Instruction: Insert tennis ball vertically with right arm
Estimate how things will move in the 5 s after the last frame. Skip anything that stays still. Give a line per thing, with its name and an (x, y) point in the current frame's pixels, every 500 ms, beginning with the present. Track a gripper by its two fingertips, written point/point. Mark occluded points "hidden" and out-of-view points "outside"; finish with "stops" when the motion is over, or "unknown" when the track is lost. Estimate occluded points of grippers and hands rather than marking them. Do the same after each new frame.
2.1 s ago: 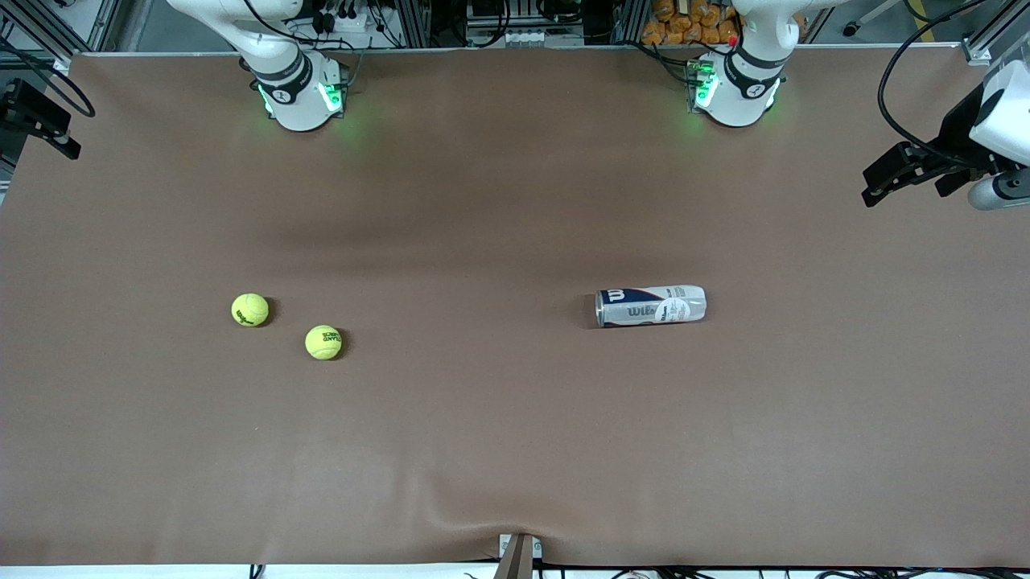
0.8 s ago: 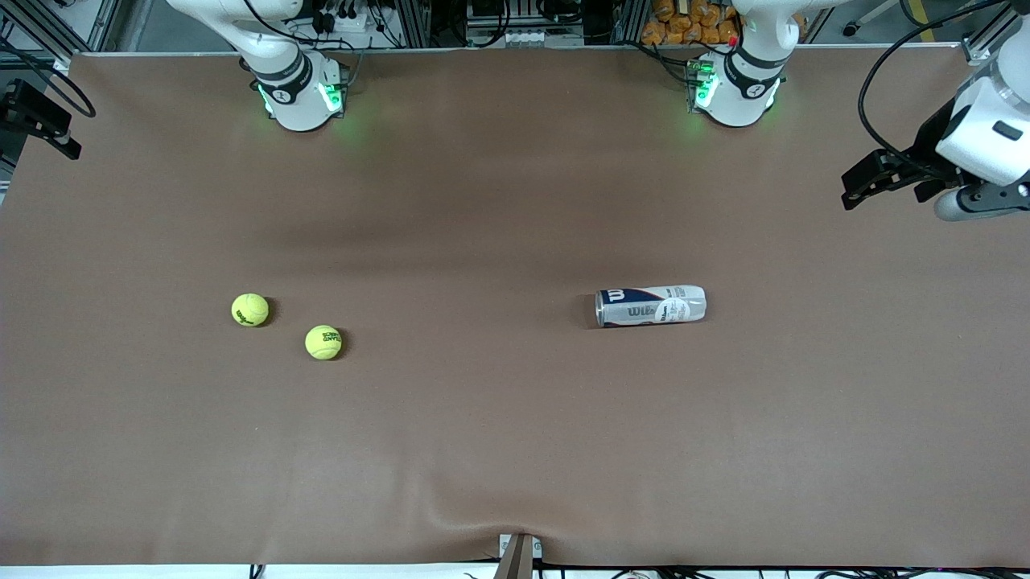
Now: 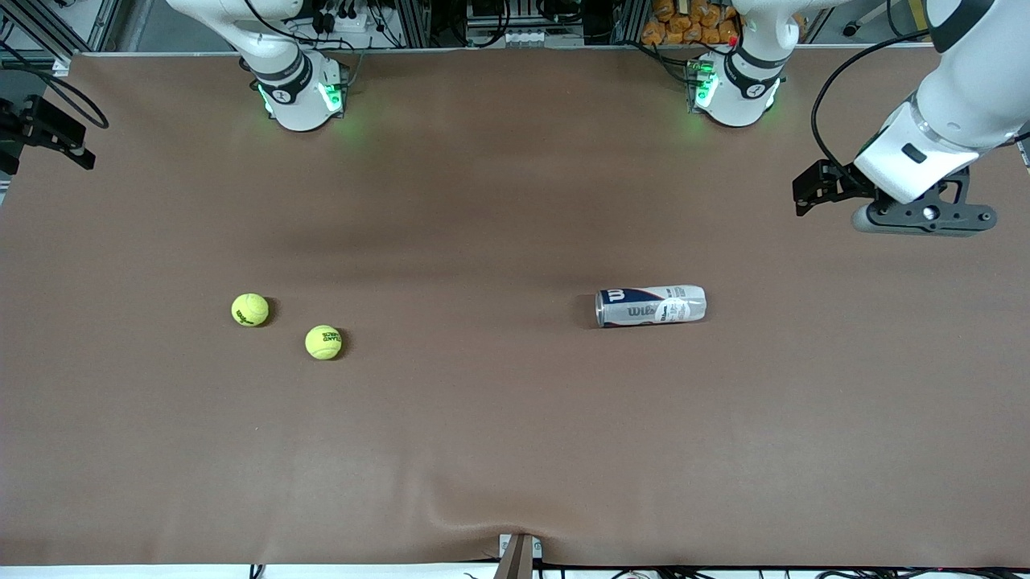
robot's left gripper: (799, 212)/(864, 216) (781, 228)/(839, 250) (752, 241)/(795, 277) (722, 247)/(753, 288) (697, 249)/(714, 292) (702, 260)/(716, 302) (701, 268)/(712, 310) (686, 273)/(697, 314) (682, 277)/(692, 317) (671, 279)/(679, 319) (670, 282)/(675, 322)
robot's right gripper: (21, 169)/(92, 165) (47, 194)/(114, 188) (108, 219)/(169, 213) (164, 252)/(221, 248) (221, 293)/(272, 297) (260, 328)/(307, 333) (285, 345)/(329, 349) (294, 344)/(337, 349) stops

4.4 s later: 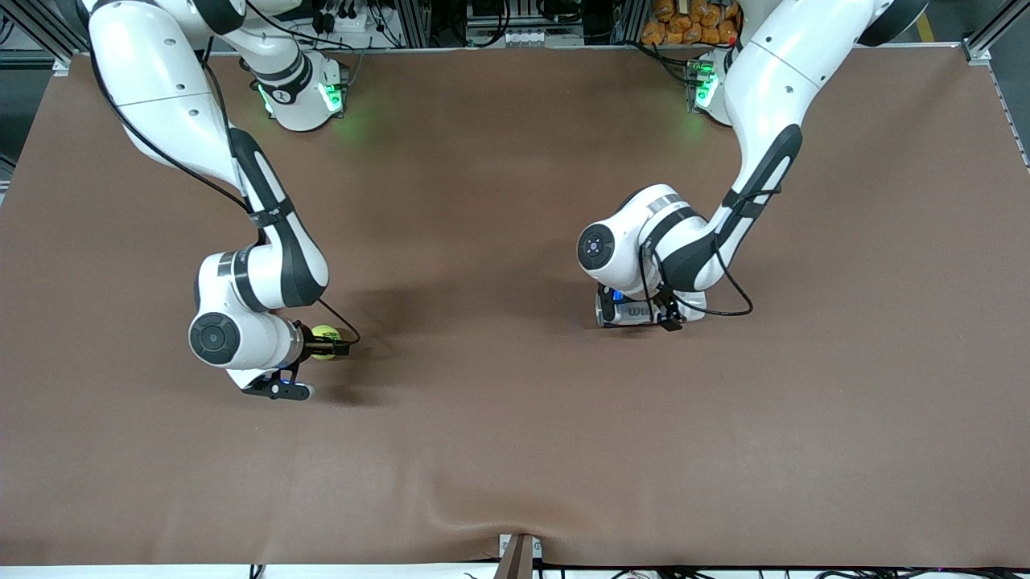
yellow tennis ball: (324, 343) (323, 342) (322, 341) (309, 337) (227, 296) (153, 248) (97, 221) (90, 220) stops
white and blue tennis ball can: (650, 306) (650, 306) (650, 306) (650, 306) (650, 306) (650, 306) (650, 306) (650, 306) (646, 307) (626, 311) (594, 317)
robot's left gripper: (673, 278)/(681, 317) (670, 283)/(676, 322) (668, 283)/(674, 323) (659, 283)/(664, 323) (660, 284)/(665, 323) (660, 286)/(665, 322) (661, 287)/(665, 321) (661, 290)/(665, 319) (659, 290)/(662, 321) (635, 295)/(639, 326) (604, 297)/(609, 329)
robot's right gripper: (299, 343)/(340, 347) (300, 341)/(338, 346) (306, 341)/(335, 344) (293, 337)/(324, 340) (223, 310)/(260, 314) (136, 247)/(179, 253) (83, 217)/(128, 218) (77, 221)/(122, 222) stops

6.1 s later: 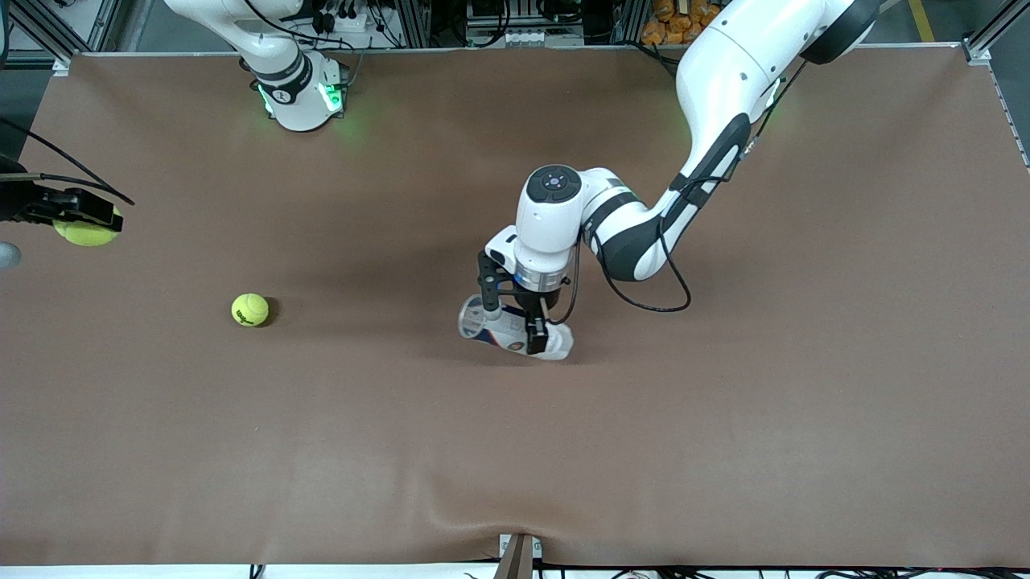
yellow tennis ball: (87, 222) (103, 226) (132, 235) (185, 257) (220, 272) (241, 277) (318, 290) (378, 302) (439, 314) (457, 322) (462, 323)
white and blue tennis ball can: (515, 330) (496, 339) (480, 343) (476, 336) stops
robot's left gripper: (526, 320)/(531, 351) (492, 335)/(499, 365) (478, 343)/(488, 372) (470, 333)/(484, 362) stops
robot's right gripper: (75, 224)/(119, 225) (78, 224)/(122, 225) (119, 235)/(161, 241) (182, 257)/(220, 270) (207, 268)/(243, 283) (215, 272)/(250, 289) (306, 283)/(337, 305) (386, 291)/(411, 316) (433, 303)/(457, 329) (447, 311)/(471, 337) (454, 313)/(477, 339)

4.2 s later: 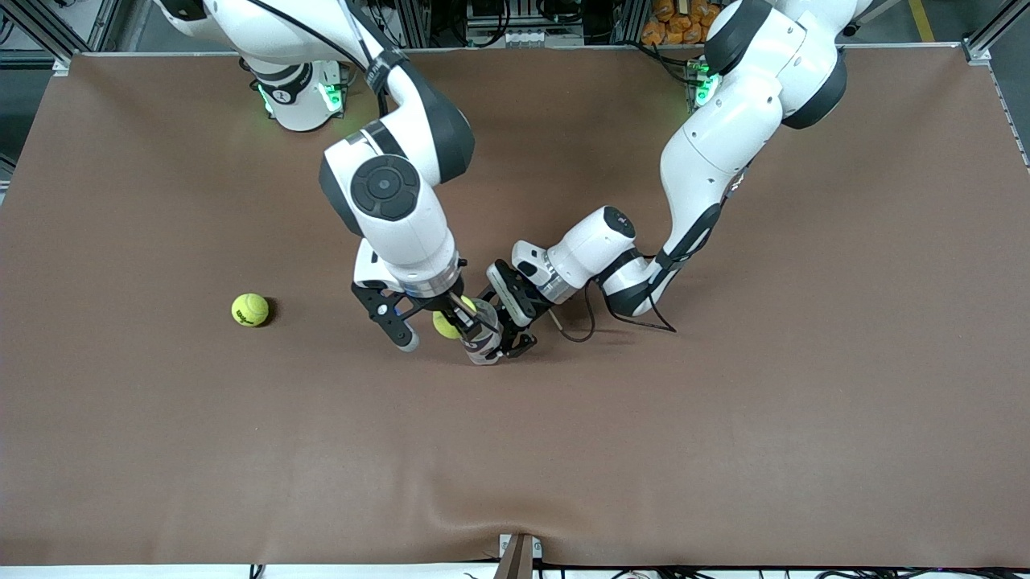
yellow tennis ball: (454, 318) (459, 325) (465, 322) (467, 322) (468, 322) stops
robot's right gripper: (444, 307)/(468, 333) (448, 315)/(471, 341) (455, 310)/(478, 336) (458, 300)/(481, 326) (460, 300)/(483, 325) (456, 295)/(486, 329) (454, 293)/(487, 330) (434, 290)/(470, 324) (390, 278)/(435, 305) (272, 285)/(322, 306) (173, 307)/(225, 317)

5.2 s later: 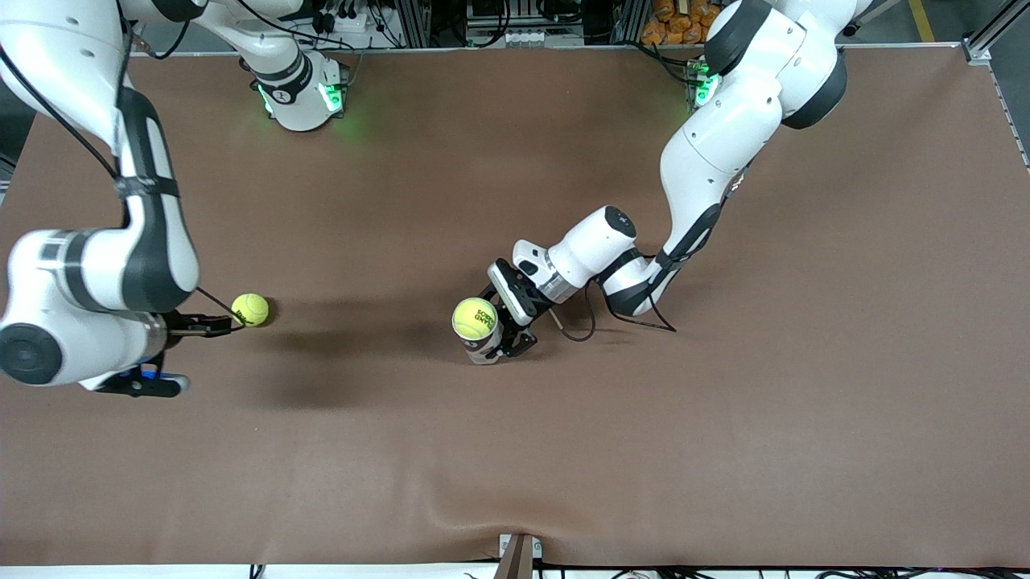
yellow tennis ball: (249, 310) (249, 310) (249, 310) (249, 310) (251, 310) (248, 308) (253, 301) (341, 296) (429, 292) (445, 310) (462, 311)
robot's right gripper: (172, 316)/(223, 321) (208, 325)/(253, 325) (216, 315)/(259, 315) (220, 309)/(262, 310) (226, 303)/(266, 304) (234, 301)/(264, 302) (223, 283)/(259, 287) (306, 258)/(340, 271) (427, 269)/(457, 288) (441, 296)/(466, 319) (463, 289)/(487, 312)

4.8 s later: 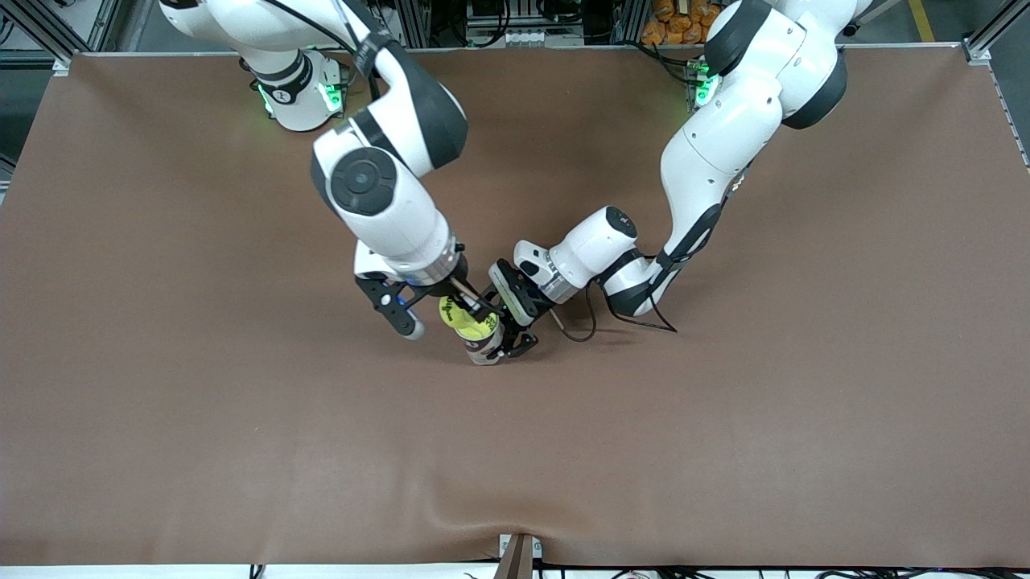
yellow tennis ball: (460, 309) (466, 315) (470, 320) (476, 326) stops
robot's left gripper: (470, 327)/(487, 357) (470, 326)/(487, 357) (470, 326)/(487, 357) (470, 326)/(487, 357) (471, 322)/(491, 359) (472, 322)/(493, 359) (480, 322)/(501, 358) (485, 321)/(506, 357) (493, 317)/(515, 353) (501, 321)/(527, 355) (512, 331)/(543, 363)
robot's right gripper: (456, 290)/(480, 314) (464, 290)/(488, 314) (465, 298)/(489, 323) (459, 294)/(492, 328) (396, 281)/(433, 316) (233, 251)/(281, 283) (69, 230)/(120, 255) (65, 232)/(121, 250) (54, 242)/(117, 242) (58, 210)/(124, 205) (3, 173)/(78, 172)

